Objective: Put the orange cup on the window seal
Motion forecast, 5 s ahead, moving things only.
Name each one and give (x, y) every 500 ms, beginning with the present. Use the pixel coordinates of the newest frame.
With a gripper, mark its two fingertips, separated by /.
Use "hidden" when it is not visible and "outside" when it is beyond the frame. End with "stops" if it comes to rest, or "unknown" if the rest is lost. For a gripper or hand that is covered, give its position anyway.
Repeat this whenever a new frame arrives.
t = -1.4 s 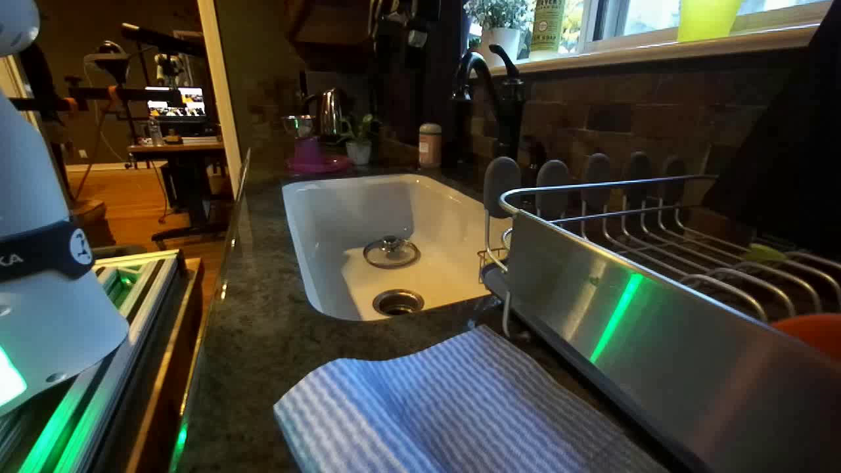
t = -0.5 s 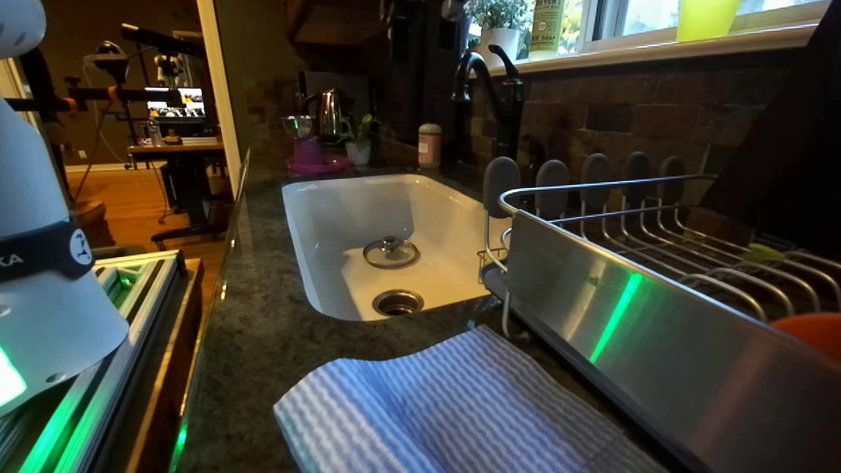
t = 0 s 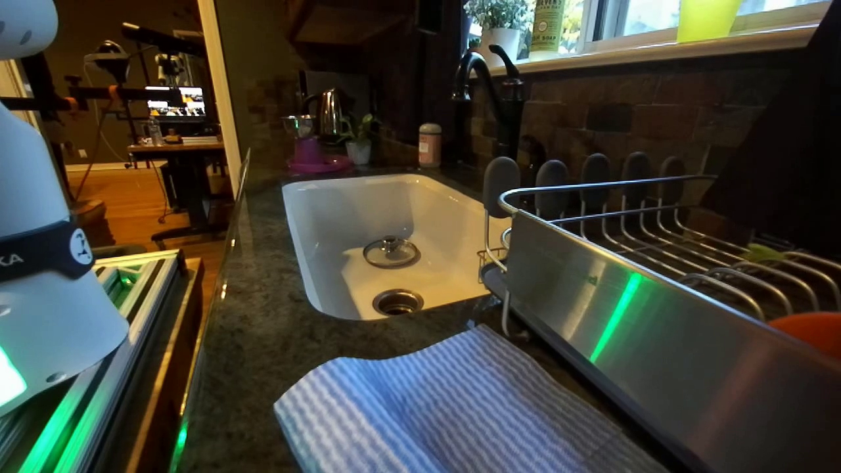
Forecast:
black robot gripper: (423, 32)/(439, 34) outside outside outside (614, 118)/(632, 121) (608, 119)/(626, 121) (614, 121)/(634, 122) (661, 160)/(684, 166) (738, 243)/(765, 258) (809, 319)/(840, 345) (804, 333)/(838, 360)

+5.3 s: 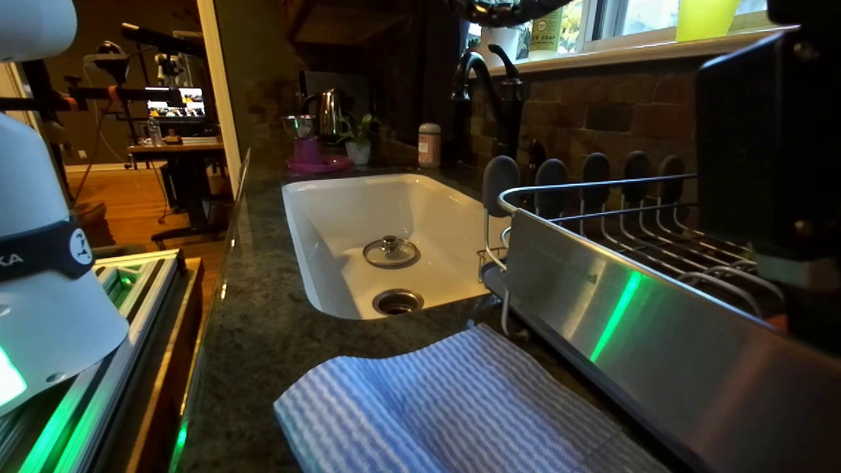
orange cup: (815, 357) (813, 333) (814, 317) hidden hidden hidden (699, 42) (628, 5) hidden hidden hidden

